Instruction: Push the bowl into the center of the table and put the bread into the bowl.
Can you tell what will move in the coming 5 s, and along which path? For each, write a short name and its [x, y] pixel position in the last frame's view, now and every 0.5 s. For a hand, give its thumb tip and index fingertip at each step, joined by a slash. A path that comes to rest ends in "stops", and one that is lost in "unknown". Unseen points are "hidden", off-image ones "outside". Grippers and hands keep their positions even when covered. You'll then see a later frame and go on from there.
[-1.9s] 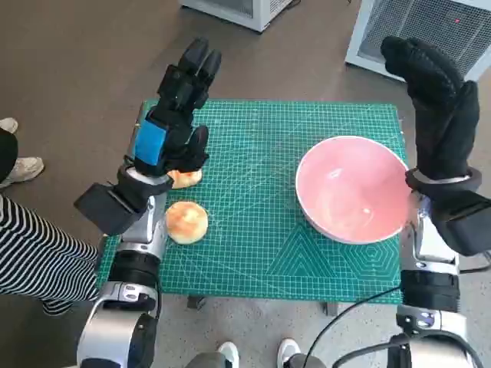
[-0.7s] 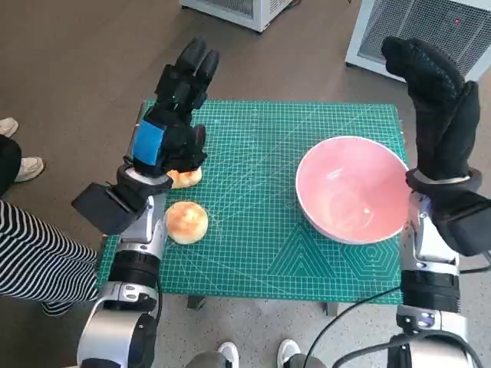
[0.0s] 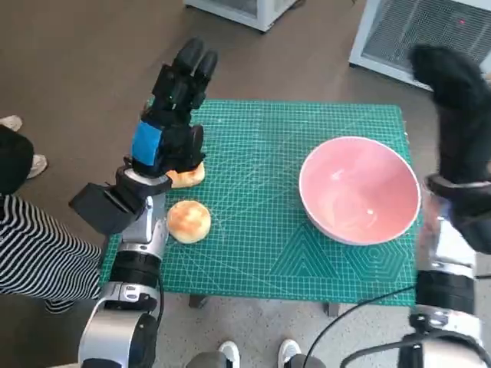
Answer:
pink bowl: [355, 190] [355, 190] [355, 190] [352, 189] [340, 184] [317, 182] [295, 182] [283, 181] stops
left robot hand: [198, 127]/[197, 41] [193, 127]/[189, 42] [189, 128]/[185, 43] [183, 130]/[177, 43] [173, 133]/[164, 43] [164, 135]/[149, 46] [158, 137]/[139, 50] [155, 139]/[135, 51] [162, 135]/[143, 44] [170, 129]/[153, 34] [178, 124]/[163, 24]
right robot hand: [486, 89]/[414, 51] outside outside [477, 139]/[445, 125] [444, 136]/[410, 129] [412, 125]/[379, 120] [391, 115]/[356, 111] [375, 109]/[340, 106] [389, 102]/[338, 89] [411, 95]/[339, 69] [433, 87]/[340, 49]

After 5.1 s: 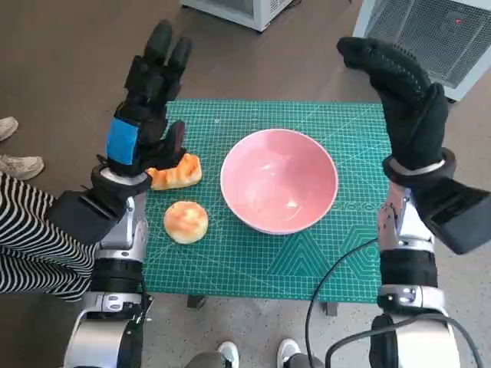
left robot hand: [180, 123]/[165, 22] [168, 132]/[158, 45] [156, 141]/[151, 67] [152, 154]/[155, 87] [157, 163]/[164, 103] [166, 178]/[176, 124] [174, 192]/[183, 142] [179, 195]/[185, 148] [180, 194]/[186, 153] stops
right robot hand: [437, 86]/[341, 44] [442, 90]/[347, 47] [446, 94]/[352, 50] [446, 96]/[353, 51] [445, 96]/[353, 52] [444, 97]/[353, 53] [444, 98]/[354, 55] [445, 99]/[354, 56] stops

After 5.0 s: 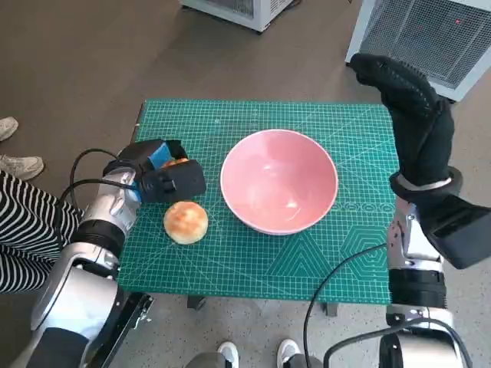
oblong striped bread: [170, 173] [169, 166] [193, 113] [255, 117] [273, 138] [279, 161] [279, 173] [279, 185] [279, 190] stops
left robot hand: [178, 192]/[185, 156] [175, 185]/[180, 148] [184, 136]/[204, 89] [244, 136]/[277, 95] [261, 156]/[295, 121] [263, 175]/[297, 142] [245, 176]/[283, 127] [228, 177]/[269, 112] [204, 190]/[244, 120] [176, 210]/[211, 143] [171, 221]/[202, 158]
right robot hand: [444, 101]/[354, 60] [446, 101]/[355, 60] [449, 103]/[355, 59] [449, 106]/[357, 62] [453, 111]/[361, 65] [456, 115]/[364, 68] [454, 117]/[364, 70] [452, 119]/[364, 71] [451, 118]/[363, 72] [450, 115]/[361, 71] [452, 113]/[362, 71]

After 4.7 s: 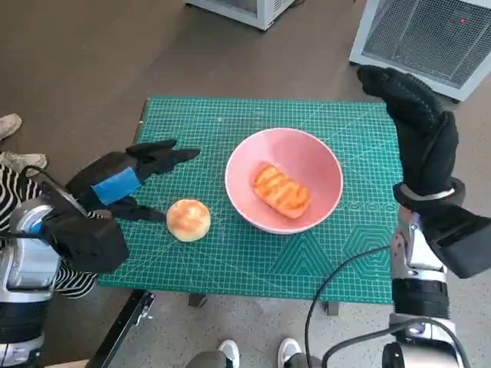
round bread bun: [186, 222] [188, 220] [191, 218] [195, 214] [194, 212] [189, 212] [189, 188] [211, 152] [250, 139] [282, 148] [287, 160]
left robot hand: [165, 218]/[198, 153] [176, 223]/[205, 162] [187, 228]/[212, 171] [195, 227]/[218, 176] [195, 225]/[216, 186] [189, 225]/[209, 201] [188, 203]/[209, 176] [208, 171]/[231, 138] [248, 159]/[272, 128] [281, 164]/[305, 140] [282, 174]/[311, 144]
right robot hand: [450, 113]/[361, 71] [454, 113]/[363, 70] [458, 112]/[366, 69] [461, 113]/[368, 69] [463, 115]/[371, 70] [466, 115]/[374, 71] [464, 115]/[372, 71] [466, 116]/[373, 71] [468, 117]/[376, 72] [471, 120]/[379, 72] [473, 122]/[382, 72]

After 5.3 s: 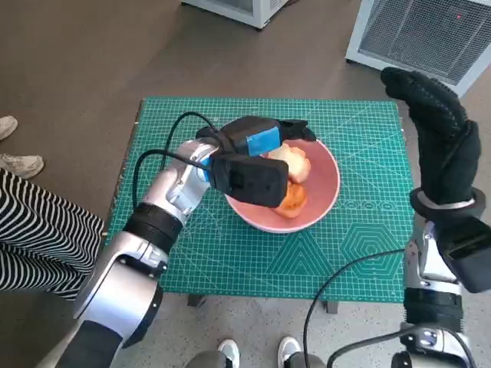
left robot hand: [281, 177]/[315, 139] [273, 143]/[303, 77] [246, 120]/[253, 18] [212, 140]/[206, 28] [208, 145]/[201, 36] [206, 149]/[197, 42] [208, 149]/[199, 44] [210, 149]/[202, 44] [209, 148]/[201, 43] [209, 147]/[198, 41] [210, 147]/[198, 40]
right robot hand: [473, 123]/[384, 73] [477, 117]/[387, 69] [476, 94]/[383, 45] [469, 84]/[373, 35] [467, 79]/[372, 32] [465, 76]/[371, 30] [467, 75]/[370, 29] [465, 80]/[369, 33] [459, 83]/[366, 36] [455, 87]/[363, 39] [455, 90]/[363, 41]

